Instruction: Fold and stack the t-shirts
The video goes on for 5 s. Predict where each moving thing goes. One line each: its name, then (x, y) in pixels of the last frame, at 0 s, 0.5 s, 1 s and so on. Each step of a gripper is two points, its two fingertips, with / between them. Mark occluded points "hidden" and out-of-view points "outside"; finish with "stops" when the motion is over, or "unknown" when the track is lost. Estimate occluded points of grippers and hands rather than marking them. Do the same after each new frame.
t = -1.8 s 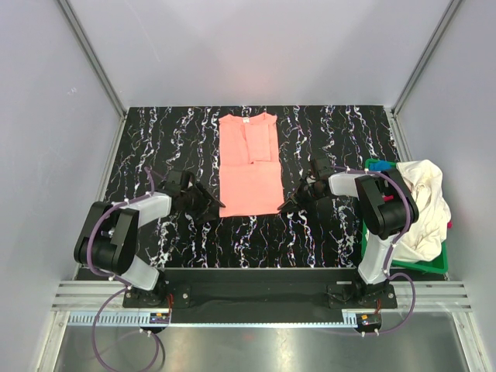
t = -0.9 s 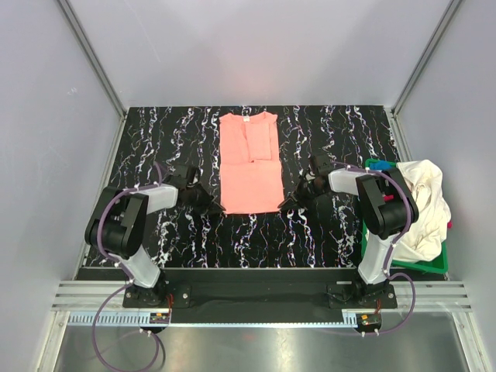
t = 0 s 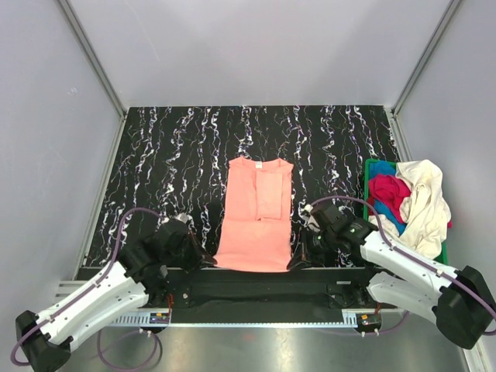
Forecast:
salmon pink t-shirt: (257, 218) (256, 192) (258, 179) (261, 173) (263, 168) stops
robot's left gripper: (214, 261)/(214, 261) (218, 192)/(218, 192) (232, 149)/(232, 149) (244, 138)/(244, 138) (228, 137)/(243, 131) (223, 164)/(236, 163) (221, 160)/(234, 158) (249, 168)/(258, 166) (262, 167)/(271, 165) (279, 186)/(287, 186) (280, 193)/(287, 192)
robot's right gripper: (289, 268)/(289, 268) (283, 198)/(283, 198) (284, 165)/(284, 165) (291, 162)/(291, 162) (305, 153)/(317, 162) (281, 187)/(295, 195) (281, 164)/(281, 165) (281, 152)/(281, 152) (291, 152)/(291, 152) (292, 152)/(292, 152) (290, 165)/(290, 165)

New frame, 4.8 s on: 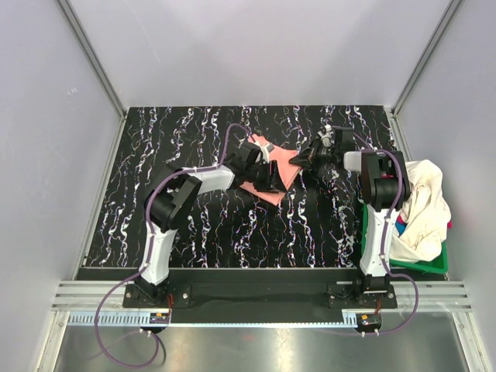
salmon pink t-shirt: (263, 169) (264, 169) (264, 170) (262, 169) (252, 178) (222, 200) (208, 210) (208, 210) (216, 212) (221, 213) (221, 213)
robot's left gripper: (278, 191)/(286, 190) (281, 194)/(289, 193) (274, 184)/(286, 183) (217, 156)/(230, 154) (205, 160)/(220, 157) (197, 179)/(214, 175) (200, 200)/(215, 194) (198, 199)/(212, 193) (207, 192)/(221, 188) (237, 193)/(252, 193) (240, 203)/(253, 204)
robot's right gripper: (290, 162)/(290, 162) (294, 162)/(294, 162) (301, 149)/(304, 155) (294, 174)/(302, 184) (276, 195)/(276, 196) (236, 213)/(252, 224) (253, 191)/(263, 196) (247, 201)/(255, 205) (258, 217)/(258, 217) (256, 215)/(274, 224) (275, 213)/(289, 221)

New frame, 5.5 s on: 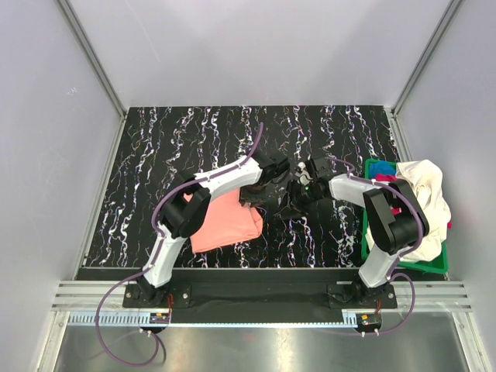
salmon pink t-shirt: (221, 213) (221, 213) (222, 213) (225, 212) (227, 212) (230, 211) (232, 210) (232, 210) (232, 210) (239, 213) (252, 212)
robot's left gripper: (242, 204)/(250, 205) (244, 200)/(244, 200) (244, 199)/(244, 199) (246, 197)/(246, 197) (251, 195)/(251, 195) (256, 195)/(256, 195) (254, 196)/(258, 197) (245, 169)/(258, 169) (225, 213)/(231, 213) (229, 229)/(233, 228) (271, 224)/(277, 222)
robot's right gripper: (275, 213)/(281, 217) (265, 202)/(265, 202) (251, 204)/(251, 204) (251, 205)/(251, 205) (251, 205)/(251, 205) (252, 205)/(252, 205) (257, 205)/(257, 205) (271, 197)/(273, 197) (263, 222)/(263, 223) (271, 220)/(272, 221) (298, 202)/(311, 209)

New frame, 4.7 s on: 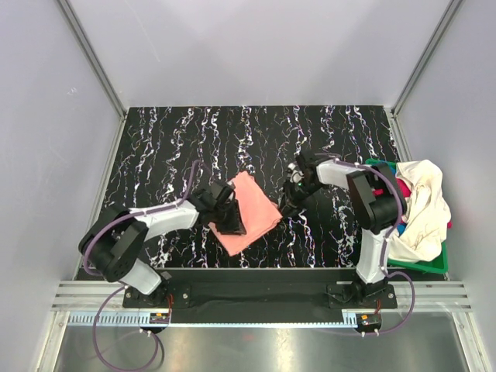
salmon pink t-shirt: (243, 214) (257, 212) (257, 212) (257, 211) (257, 205) (257, 205) (256, 204) (250, 200) (203, 163) (177, 143) (163, 130)
robot's left gripper: (241, 233)/(246, 232) (277, 203)/(287, 200) (240, 172)/(251, 172) (240, 184)/(251, 185) (227, 170)/(242, 171) (230, 175)/(245, 176) (239, 175)/(247, 176) (233, 176)/(234, 176) (184, 136)/(185, 136) (158, 120)/(159, 121) (141, 105)/(143, 106)
robot's right gripper: (277, 217)/(280, 218) (297, 201)/(314, 209) (293, 203)/(300, 209) (290, 200)/(294, 205) (287, 179)/(300, 188) (297, 178)/(314, 186) (298, 189)/(316, 196) (298, 196)/(314, 205) (293, 204)/(310, 211) (291, 200)/(308, 208) (290, 196)/(307, 204)

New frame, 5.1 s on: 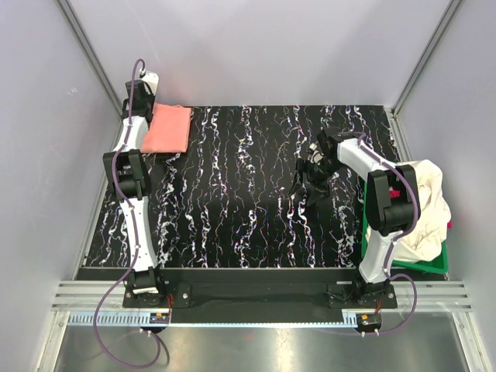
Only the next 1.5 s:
robot's left gripper: (140, 106)/(142, 106) (135, 102)/(137, 103) (131, 103)/(154, 104) (230, 156)/(252, 160)
robot's right gripper: (290, 196)/(307, 204) (291, 195)/(308, 203) (294, 197)/(312, 205) (305, 215)/(324, 224)

